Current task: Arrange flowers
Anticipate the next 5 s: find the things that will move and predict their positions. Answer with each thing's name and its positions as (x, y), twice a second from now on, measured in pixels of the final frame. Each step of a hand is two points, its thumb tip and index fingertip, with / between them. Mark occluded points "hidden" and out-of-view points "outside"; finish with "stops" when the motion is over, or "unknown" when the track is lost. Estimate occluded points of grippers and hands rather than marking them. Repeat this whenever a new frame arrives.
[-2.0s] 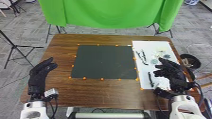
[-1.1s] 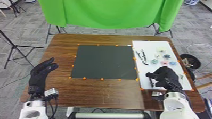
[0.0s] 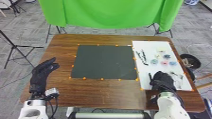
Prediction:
single dark green leafy stem: (151, 80) (151, 80) (147, 77) (138, 70) (129, 63) (110, 56) (95, 58) (91, 65) (91, 68) (89, 71) (87, 72)
left hand: (59, 66)/(55, 59) (59, 66)/(55, 59) (57, 65)/(54, 58) (51, 61)/(48, 55) (45, 58)/(43, 53) (46, 58)/(44, 52) (50, 60)/(48, 54) (56, 62)/(54, 56) (62, 62)/(60, 57) (65, 62)/(63, 57) (68, 62)/(65, 56)
right hand: (152, 87)/(150, 83) (152, 86)/(150, 83) (148, 83)/(146, 80) (139, 76)/(137, 72) (130, 68)/(128, 64) (111, 61)/(109, 58) (97, 63)/(95, 60) (93, 68)/(91, 66) (93, 71)/(91, 68) (91, 74)/(89, 71) (88, 76)/(85, 73)

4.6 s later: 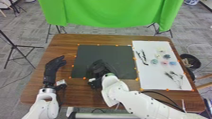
left hand: (66, 62)/(64, 57) (68, 62)/(65, 56) (68, 62)/(65, 56) (64, 63)/(62, 57) (61, 64)/(58, 58) (57, 63)/(54, 57) (54, 62)/(50, 55) (52, 61)/(47, 54) (53, 62)/(49, 56) (55, 63)/(50, 56) (55, 63)/(50, 57)
right hand: (90, 75)/(88, 72) (88, 76)/(85, 73) (88, 76)/(84, 73) (96, 60)/(92, 56) (105, 45)/(99, 40) (121, 46)/(119, 40) (143, 59)/(148, 50) (162, 70)/(172, 60) (168, 73)/(178, 66) (173, 78)/(179, 74) (177, 79)/(180, 76)

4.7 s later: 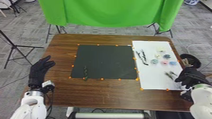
branched sprig with light green buds: (175, 78) (174, 77) (168, 68) (146, 58) (120, 57) (107, 65) (104, 67) (103, 67) stops
left hand: (55, 63)/(50, 57) (55, 63)/(50, 57) (55, 64)/(50, 57) (54, 64)/(50, 57) (55, 65)/(50, 58) (56, 65)/(51, 58) (57, 65)/(53, 59) (59, 65)/(55, 59) (60, 65)/(56, 59) stops
right hand: (176, 81)/(179, 77) (177, 78)/(181, 75) (173, 69)/(177, 67) (151, 60)/(154, 58) (123, 59)/(126, 58) (108, 66)/(112, 65) (104, 68)/(107, 66) (102, 68)/(105, 66) (100, 68)/(103, 66) stops

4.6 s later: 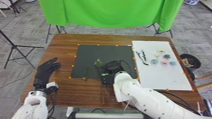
right hand: (100, 68)/(103, 66) (100, 68)/(103, 65) (101, 68)/(102, 64) (102, 68)/(102, 64) (105, 68)/(104, 63) (114, 64)/(112, 56) (122, 52)/(126, 46) (132, 53)/(138, 46) (139, 59)/(143, 53) (142, 60)/(143, 55) (139, 59)/(140, 54)

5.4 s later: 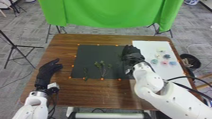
forked dark green sprig: (123, 59) (117, 68) stops
left hand: (62, 66)/(59, 59) (62, 67)/(59, 60) (62, 67)/(59, 60) (63, 67)/(59, 60) (63, 67)/(60, 60) (63, 67)/(60, 60) (59, 65)/(55, 59) (48, 61)/(43, 55) (49, 62)/(44, 56) (51, 62)/(46, 56) (47, 62)/(42, 55)
right hand: (122, 59)/(123, 55) (116, 70)/(118, 65) (118, 69)/(119, 65) (113, 71)/(117, 66) (114, 64)/(119, 58) (119, 56)/(125, 50) (139, 56)/(144, 49) (151, 67)/(156, 61) (149, 67)/(155, 62) (146, 62)/(152, 56) (143, 62)/(147, 57)

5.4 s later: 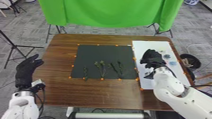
pale teal flower head: hidden (108, 47) (82, 51) (76, 63) hidden hidden hidden hidden hidden (79, 76) (79, 76)
left hand: (43, 62)/(38, 55) (40, 62)/(35, 55) (44, 61)/(40, 54) (47, 60)/(43, 53) (49, 62)/(44, 55) (51, 64)/(46, 57) (52, 65)/(47, 59) (53, 66)/(48, 59) (53, 66)/(48, 59) (53, 67)/(48, 60) (53, 68)/(48, 61)
right hand: (141, 62)/(143, 59) (107, 50)/(107, 45) (81, 53)/(79, 48) (75, 65)/(72, 60) (76, 67)/(73, 62) (76, 69)/(73, 64) (77, 71)/(74, 65) (78, 68)/(75, 61) (83, 50)/(80, 40) (101, 32)/(100, 20) (155, 20)/(162, 6)

